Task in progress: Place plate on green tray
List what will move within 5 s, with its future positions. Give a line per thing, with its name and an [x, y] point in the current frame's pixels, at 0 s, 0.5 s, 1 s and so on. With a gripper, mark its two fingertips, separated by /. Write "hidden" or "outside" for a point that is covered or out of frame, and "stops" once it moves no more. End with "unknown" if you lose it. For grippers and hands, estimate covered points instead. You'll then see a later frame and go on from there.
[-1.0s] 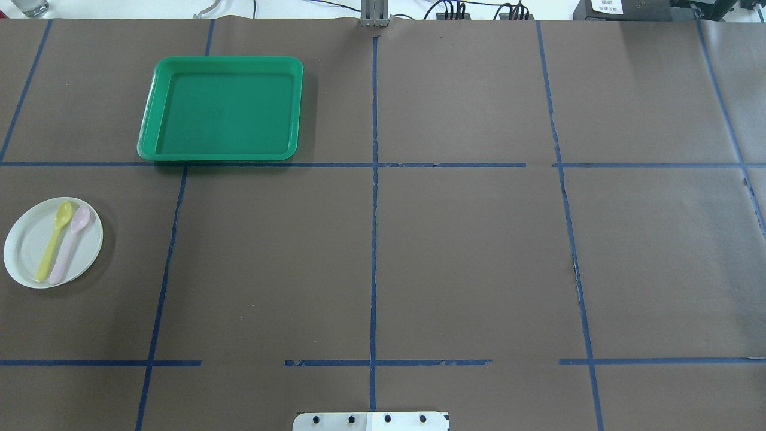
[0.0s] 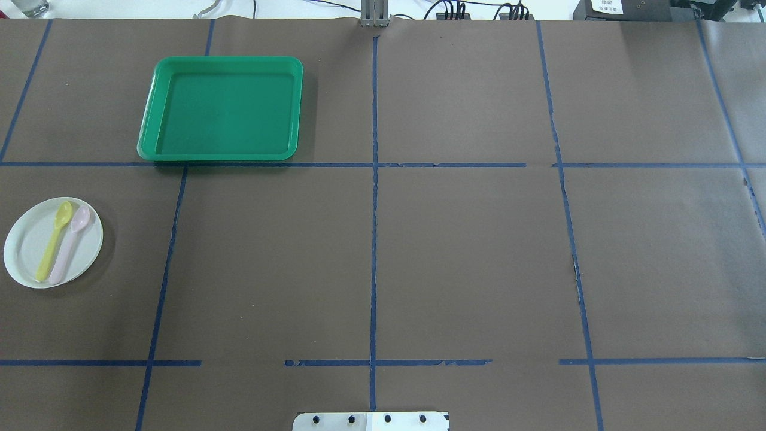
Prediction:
white plate: [53, 242] [53, 242] [53, 242] [53, 242] [53, 242] [53, 242] [53, 242] [53, 241] [73, 242] [137, 168] [171, 140]
yellow plastic spoon: [55, 238] [55, 238] [55, 238] [55, 238] [55, 238] [55, 238] [55, 238] [54, 237] [75, 238] [138, 166] [172, 138]
pink plastic spoon: [71, 242] [71, 242] [71, 242] [71, 242] [71, 242] [71, 242] [71, 242] [70, 240] [95, 243] [156, 167] [189, 138]
black robot gripper: outside outside outside outside [10, 230]/[8, 238] [18, 240]/[17, 245] [19, 243]/[18, 245] [17, 242]/[16, 244] [32, 239]/[31, 243] [95, 174]/[94, 178] [130, 148]/[129, 152]

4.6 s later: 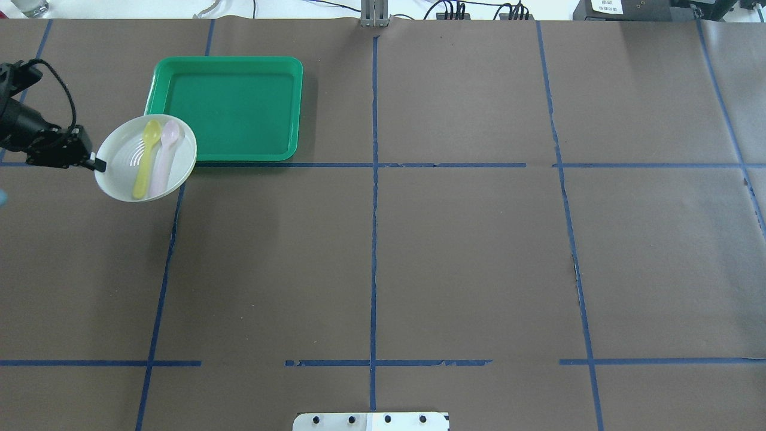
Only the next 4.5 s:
white plate: [146, 158] [175, 137] [204, 116] [221, 105] stops
yellow plastic spoon: [147, 156] [176, 135] [204, 115] [221, 103] stops
pink plastic spoon: [165, 156] [193, 135] [220, 114] [237, 102] stops
black robot gripper: [104, 165]/[103, 169] [135, 145]/[134, 149] [166, 125]/[164, 129] [169, 121]/[161, 126] [135, 138]/[113, 146] [86, 159]/[60, 168] outside outside outside outside

